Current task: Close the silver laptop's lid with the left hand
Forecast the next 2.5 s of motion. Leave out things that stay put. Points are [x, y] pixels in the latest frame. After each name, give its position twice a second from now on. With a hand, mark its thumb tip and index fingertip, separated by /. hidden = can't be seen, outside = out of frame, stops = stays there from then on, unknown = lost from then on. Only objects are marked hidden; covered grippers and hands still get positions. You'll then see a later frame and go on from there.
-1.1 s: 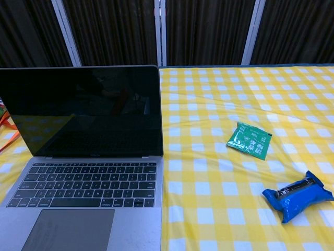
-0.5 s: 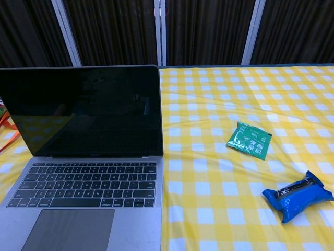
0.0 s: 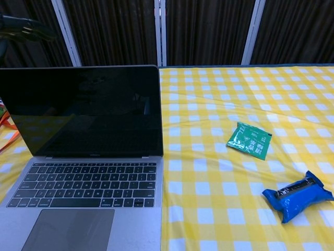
silver laptop: [81, 158] [81, 158] [81, 167] [80, 188] [78, 201] [80, 204]
left robot hand: [1, 59]/[56, 38] [14, 78]/[74, 65] [2, 93]/[66, 85] [0, 118]/[63, 119] [0, 176]/[63, 178] [0, 224]/[66, 218]

